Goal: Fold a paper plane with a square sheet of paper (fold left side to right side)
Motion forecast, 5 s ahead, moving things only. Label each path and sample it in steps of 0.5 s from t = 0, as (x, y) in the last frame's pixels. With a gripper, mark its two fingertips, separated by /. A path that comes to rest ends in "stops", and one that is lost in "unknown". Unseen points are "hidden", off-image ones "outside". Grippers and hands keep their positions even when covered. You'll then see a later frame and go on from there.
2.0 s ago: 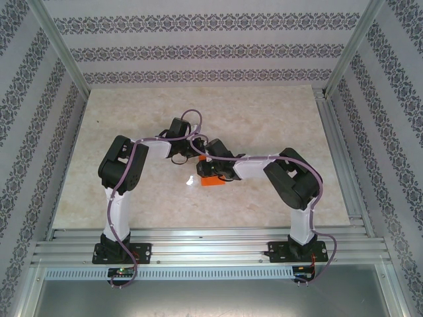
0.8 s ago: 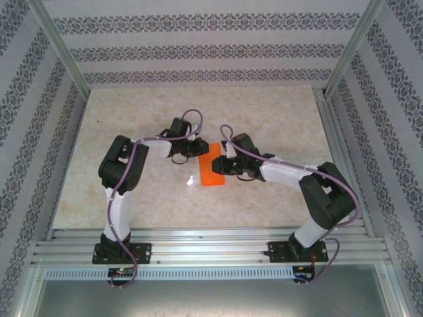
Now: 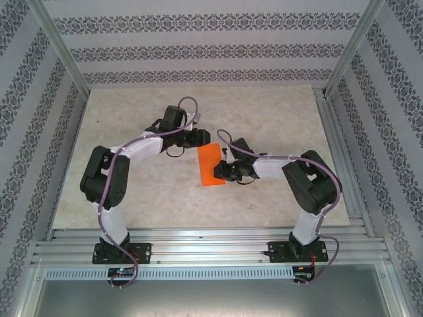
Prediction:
robot's left gripper: (204, 143)/(211, 141) (207, 174)/(210, 173) (207, 171)/(210, 170) (209, 171)/(212, 170) (209, 169)/(212, 169) (206, 165)/(209, 165) (206, 166)/(208, 166) (209, 170)/(211, 171) (211, 176)/(214, 178) (214, 184)/(217, 186) (217, 188)/(220, 191)
robot's right gripper: (214, 176)/(217, 176) (214, 176)/(218, 177) (210, 150)/(214, 152) (208, 155)/(212, 157) stops

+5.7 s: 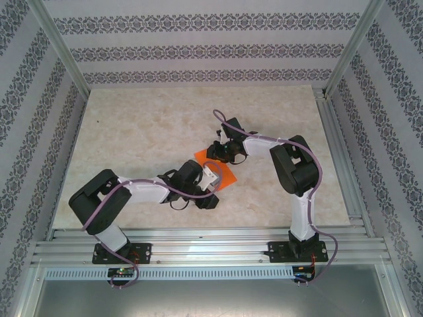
robot's left gripper: (215, 200)/(219, 204) (178, 160)/(188, 159) (184, 163)/(190, 159) (187, 156)/(194, 152) (190, 160)/(197, 160) (197, 178)/(205, 183) (196, 178)/(205, 183) (198, 180)/(206, 186) stops
robot's right gripper: (208, 157)/(212, 159) (219, 144)/(229, 147) (226, 171)/(236, 173) (215, 185)/(225, 187) (221, 177)/(230, 181) (222, 182)/(229, 187) (220, 185)/(228, 189) (216, 182)/(224, 186) (217, 175)/(225, 178) (212, 150)/(221, 152) (209, 146)/(219, 148)

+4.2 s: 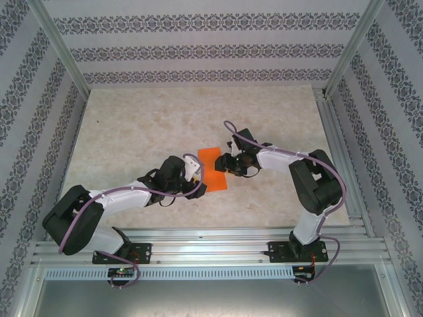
robot's left gripper: (197, 181)/(206, 187) (196, 181)/(205, 187) (196, 181)/(204, 187) (195, 180)/(204, 187) (195, 180)/(204, 187) (195, 181)/(204, 187) (199, 187)/(207, 194) (208, 186)/(217, 196) (213, 185)/(223, 197) (214, 183)/(219, 188) (218, 187)/(218, 187)
robot's right gripper: (216, 169)/(226, 172) (209, 146)/(219, 148) (210, 146)/(220, 147) (210, 148)/(218, 149) (211, 157)/(219, 158) (208, 167)/(216, 169) (214, 173)/(220, 176) stops

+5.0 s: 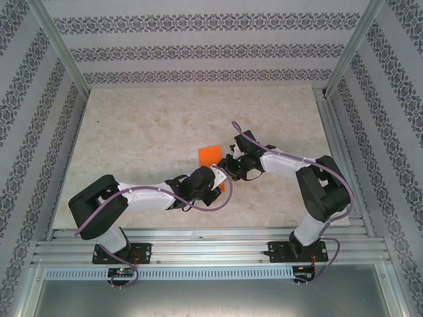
robot's left gripper: (218, 187)/(218, 187) (210, 182)/(210, 182) (207, 177)/(208, 177) (207, 175)/(207, 175) (203, 174)/(203, 175) (201, 177)/(201, 177) (200, 177)/(200, 177) (201, 175)/(201, 175) (202, 174)/(202, 174) (203, 173)/(203, 173) (205, 171)/(205, 171)
robot's right gripper: (217, 173)/(222, 176) (226, 169)/(232, 172) (223, 176)/(225, 177) (217, 186)/(218, 187) stops

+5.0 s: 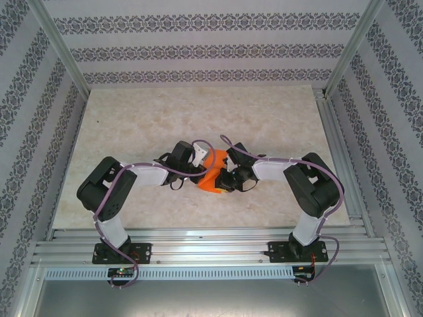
robot's left gripper: (205, 171)/(205, 171) (203, 172)/(204, 172) (202, 172)/(203, 172) (202, 172)/(202, 172) (203, 172)/(203, 172) (203, 172)/(203, 172) (203, 172)/(204, 173) (204, 173)/(204, 173) (196, 163)/(202, 167) (204, 178)/(205, 178) (206, 178)/(207, 178)
robot's right gripper: (215, 189)/(217, 189) (215, 189)/(217, 189) (215, 189)/(217, 189) (215, 185)/(218, 186) (215, 170)/(216, 170) (209, 172)/(211, 173) stops

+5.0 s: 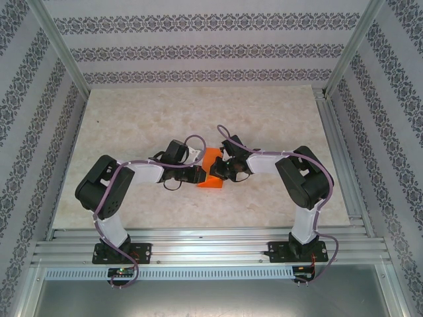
robot's left gripper: (206, 178)/(207, 178) (205, 182)/(206, 182) (204, 184)/(205, 185) (201, 190)/(201, 190) (194, 198)/(194, 198) (202, 185)/(202, 185) (201, 188)/(201, 188) stops
robot's right gripper: (210, 175)/(211, 176) (210, 175)/(211, 176) (210, 176)/(211, 176) (209, 177)/(210, 178) (209, 177)/(210, 178) (209, 177)/(210, 178) (208, 177)/(210, 177) (208, 176)/(208, 176) (205, 185)/(205, 185) (205, 185)/(205, 185) (212, 181)/(212, 181)

